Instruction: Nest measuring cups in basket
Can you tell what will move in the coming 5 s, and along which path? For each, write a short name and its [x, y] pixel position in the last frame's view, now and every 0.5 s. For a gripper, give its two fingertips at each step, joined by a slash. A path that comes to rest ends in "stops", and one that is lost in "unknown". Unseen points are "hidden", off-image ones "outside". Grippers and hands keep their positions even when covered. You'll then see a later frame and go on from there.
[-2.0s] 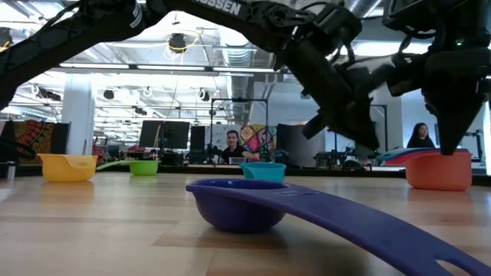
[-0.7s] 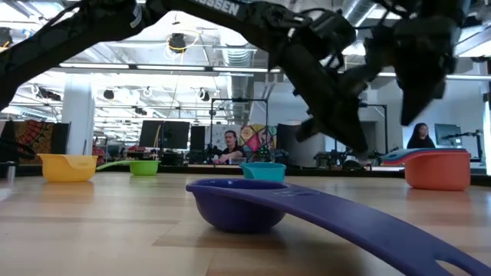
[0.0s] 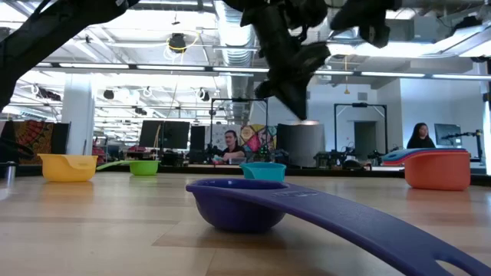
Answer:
yellow measuring cup: [69, 167] [69, 167] [69, 167] [69, 167] [69, 167] [69, 166] [68, 160] [75, 152] [110, 147] [144, 143] [180, 108]
robot's left gripper: [304, 119]/[304, 119] [269, 111]/[269, 111] [169, 111]/[169, 111] [113, 113]/[123, 108] [83, 134]/[98, 129] [54, 147]/[69, 147] [43, 156]/[55, 159] [67, 160]/[73, 161] [93, 158]/[94, 158] [140, 142]/[141, 142] [176, 111]/[176, 111]
robot's right gripper: [331, 26]/[331, 30] [330, 17]/[330, 21] [314, 25]/[316, 31] [308, 7]/[309, 17] [307, 8]/[308, 18] [308, 8]/[309, 19] [308, 8]/[309, 19] [308, 8]/[309, 19] [308, 8]/[309, 19] [306, 14]/[308, 24] [303, 7]/[305, 15]

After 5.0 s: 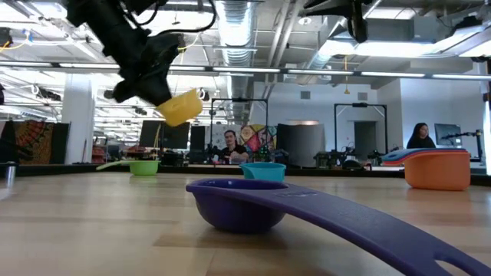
yellow measuring cup: [180, 108] [235, 107] [324, 96] [397, 90] [407, 100] [417, 109] [423, 122] [431, 140] [437, 148] stops
robot's left gripper: [176, 111]/[176, 111] [230, 111]/[230, 111] [327, 98]/[327, 98] [389, 96]/[389, 96] [401, 103]/[401, 103] [415, 103]/[415, 103] [412, 124]/[412, 124] [412, 126]/[414, 125] [403, 128]/[409, 124] [349, 154]/[351, 152] [377, 152]/[378, 151]
robot's right gripper: [303, 7]/[305, 15] [339, 29]/[340, 30] [442, 87]/[442, 87] outside [470, 86]/[470, 86] [458, 88]/[458, 88] [440, 84]/[441, 84] [439, 83]/[440, 84] [437, 81]/[438, 82] [488, 128]/[488, 128] [482, 151]/[482, 151]

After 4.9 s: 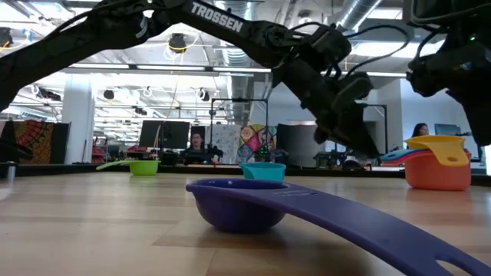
yellow measuring cup: [438, 150] [432, 155] [431, 156] [431, 157] stops
robot's left gripper: [374, 154]/[375, 153] [379, 158]/[380, 157] [390, 153]/[391, 151] [381, 150]/[383, 148] [379, 156]/[380, 155] [367, 159]/[368, 158] [281, 155]/[282, 154] [267, 123]/[268, 123] [277, 106]/[278, 105] [250, 96]/[250, 96] [162, 103]/[164, 103]
robot's right gripper: [485, 147]/[485, 147] [445, 156]/[445, 156] [427, 145]/[427, 145] [451, 145]/[451, 145] [427, 164]/[427, 164] [417, 159]/[418, 159] [389, 96]/[392, 100] [408, 89]/[415, 96] [396, 92]/[404, 100] [379, 83]/[383, 90] [358, 72]/[363, 80]

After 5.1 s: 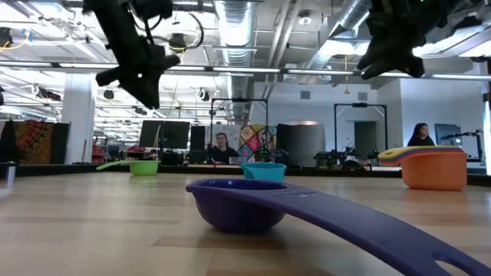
green measuring cup: [139, 167] [139, 167] [139, 167] [139, 167] [140, 167] [160, 144] [209, 111] [268, 101] [338, 103] [393, 116] [404, 122]
robot's left gripper: [155, 107]/[159, 106] [145, 142]/[156, 142] [141, 155]/[152, 154] [133, 154]/[144, 155] [137, 163]/[139, 163] [150, 140]/[150, 140] [203, 109]/[204, 108] [254, 102]/[254, 102] [328, 103]/[328, 102] [384, 115]/[384, 115] [391, 126]/[391, 125]
robot's right gripper: [358, 69]/[363, 79] [365, 61]/[371, 73] [365, 59]/[371, 70] [362, 59]/[368, 69] [362, 59]/[368, 69] [363, 60]/[369, 70] [357, 66]/[362, 73] [354, 40]/[357, 44] [371, 33]/[371, 34] [380, 27]/[381, 28] [389, 31]/[390, 33]

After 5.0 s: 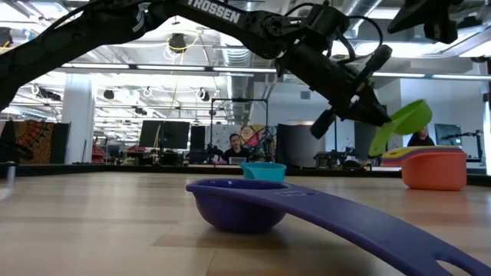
green measuring cup: [404, 122] [406, 125] [415, 111] [407, 121] [411, 118] [420, 126] [431, 147] [433, 152] [433, 152] [430, 152] [427, 153]
robot's left gripper: [391, 126]/[391, 125] [389, 128]/[389, 128] [398, 117]/[399, 117] [390, 126]/[390, 126] [395, 120]/[398, 118] [409, 124]/[414, 118] [399, 122]/[410, 111] [345, 139]/[349, 137] [355, 158]/[355, 158] [366, 154]/[366, 154] [370, 155]/[370, 155]
robot's right gripper: [389, 31]/[390, 33] [389, 31]/[390, 33] [390, 31]/[391, 34] [392, 33]/[393, 35] [392, 33]/[392, 35] [391, 32]/[391, 34] [392, 32]/[393, 34] [449, 106]/[449, 106] [475, 143]/[475, 143] [450, 160]/[451, 160] [422, 152]/[422, 152]

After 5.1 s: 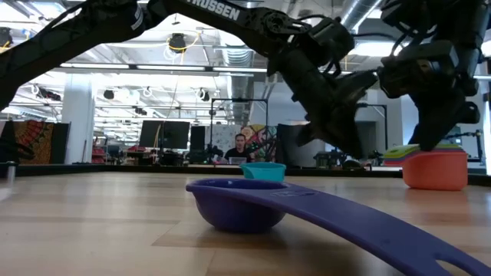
teal measuring cup: [263, 172] [263, 172] [263, 172] [263, 172] [262, 172] [310, 130] [345, 124] [381, 117] [407, 116] [418, 124] [421, 127]
robot's left gripper: [361, 157]/[361, 157] [288, 146]/[288, 146] [249, 142]/[249, 142] [248, 157]/[257, 152] [251, 168]/[254, 167] [303, 129]/[304, 129] [334, 103]/[334, 103] [377, 108]/[377, 108] [396, 109]/[396, 109] [414, 104]/[414, 104] [406, 121]/[407, 121]
robot's right gripper: [425, 151]/[425, 151] [389, 107]/[391, 110] [371, 95]/[375, 99] [367, 93]/[373, 101] [373, 90]/[378, 99] [377, 58]/[382, 68] [386, 45]/[391, 54] [393, 35]/[397, 46] [392, 33]/[397, 44] [382, 27]/[387, 37] [381, 25]/[386, 36]

